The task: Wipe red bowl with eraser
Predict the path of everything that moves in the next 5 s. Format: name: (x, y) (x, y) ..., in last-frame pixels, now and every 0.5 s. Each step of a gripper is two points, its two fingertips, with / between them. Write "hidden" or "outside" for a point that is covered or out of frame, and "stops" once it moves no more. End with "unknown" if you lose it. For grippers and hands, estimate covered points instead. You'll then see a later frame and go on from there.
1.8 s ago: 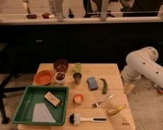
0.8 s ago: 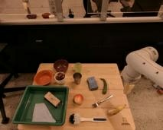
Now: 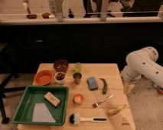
robot's right gripper: (125, 93)/(121, 76) (125, 93)/(121, 76) (121, 93)/(119, 77) (110, 93)/(111, 76) (101, 93)/(104, 77) (102, 93)/(106, 77) (99, 95)/(103, 78) (86, 100)/(90, 82) (75, 102)/(80, 84) (72, 103)/(77, 85) (71, 104)/(77, 86)

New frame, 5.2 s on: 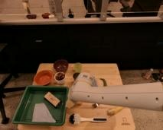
wooden eraser with black felt: (52, 100) (52, 100) (52, 100) (52, 100) (52, 100) (52, 100) (52, 100) (52, 100) (52, 100) (52, 100) (49, 99)
robot's right gripper: (67, 106)/(73, 88) (57, 110)/(63, 92) (54, 110)/(60, 93) (52, 111)/(57, 93) (51, 111)/(57, 94) (50, 110)/(57, 94) (49, 109)/(58, 94) (51, 109)/(59, 96) (55, 104)/(57, 100) (56, 101)/(56, 100) (54, 100)/(55, 99)

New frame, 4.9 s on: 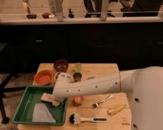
wooden eraser with black felt: (50, 99) (43, 97) (35, 95) (34, 95) (34, 94) (35, 89) (35, 85) (35, 81) (37, 80) (38, 80) (39, 80)
robot's right gripper: (55, 100)/(55, 99) (48, 98)/(49, 97) (41, 96)/(41, 95) (40, 96)/(40, 95) (40, 95)/(40, 94) (41, 89)/(42, 88) (39, 85)/(40, 84) (40, 81)/(40, 80) (41, 79)/(42, 78) (42, 80)/(43, 79) (43, 80)/(43, 79)

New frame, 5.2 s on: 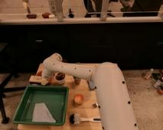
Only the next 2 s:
wooden eraser with black felt: (39, 81) (39, 80) (37, 76) (43, 74) (42, 75)
robot's right gripper: (43, 81)/(43, 80) (42, 80)/(42, 79) (41, 76)/(41, 75) (47, 75)/(47, 74) (47, 75)/(48, 74)

